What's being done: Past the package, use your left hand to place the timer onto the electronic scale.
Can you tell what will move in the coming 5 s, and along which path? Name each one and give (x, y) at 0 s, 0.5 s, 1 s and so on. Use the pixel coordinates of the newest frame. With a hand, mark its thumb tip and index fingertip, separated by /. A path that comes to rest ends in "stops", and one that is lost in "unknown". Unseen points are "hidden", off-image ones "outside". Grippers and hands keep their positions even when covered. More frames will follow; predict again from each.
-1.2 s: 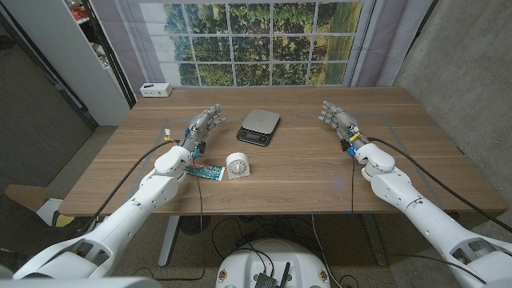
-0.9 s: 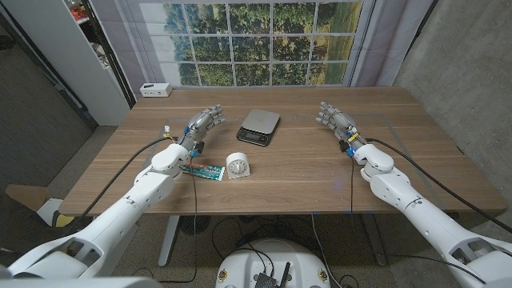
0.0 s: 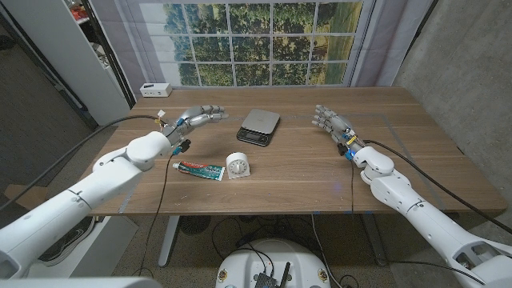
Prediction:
white dial timer: (238, 166) (238, 166) (238, 166) (238, 166) (238, 166) (238, 166) (238, 166) (238, 165) (238, 158) (239, 142) (242, 121)
left robot hand: (228, 115)/(223, 108) (230, 129)/(226, 114) (230, 139)/(228, 122) (227, 147)/(228, 130) (228, 157)/(230, 138) (230, 163)/(233, 146) (234, 166)/(237, 151) (237, 165)/(241, 151) (237, 158)/(242, 146) (238, 141)/(244, 129) (240, 119)/(247, 108)
right robot hand: (313, 122)/(317, 106) (311, 126)/(315, 110) (310, 128)/(314, 112) stops

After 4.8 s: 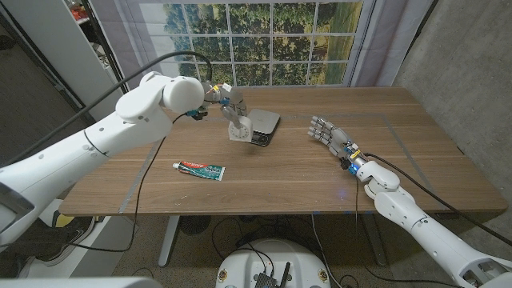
white dial timer: (241, 129) (243, 110) (244, 103) (248, 106) (253, 109) (255, 114) stops
left robot hand: (239, 127)/(246, 115) (242, 107)/(250, 96) (242, 101)/(251, 90) (246, 103)/(255, 93) (251, 107)/(259, 97) (253, 112)/(261, 101) (254, 113)/(262, 104) (255, 115)/(264, 105) (256, 114)/(265, 99) (258, 111)/(261, 91) (255, 106)/(257, 84)
right robot hand: (308, 133)/(313, 117) (310, 127)/(314, 111) (310, 124)/(315, 107) (311, 123)/(316, 106) (311, 123)/(317, 106) (312, 124)/(318, 107) (313, 125)/(318, 108) (313, 125)/(318, 109) (313, 124)/(318, 107) (311, 121)/(316, 104) (308, 119)/(313, 102)

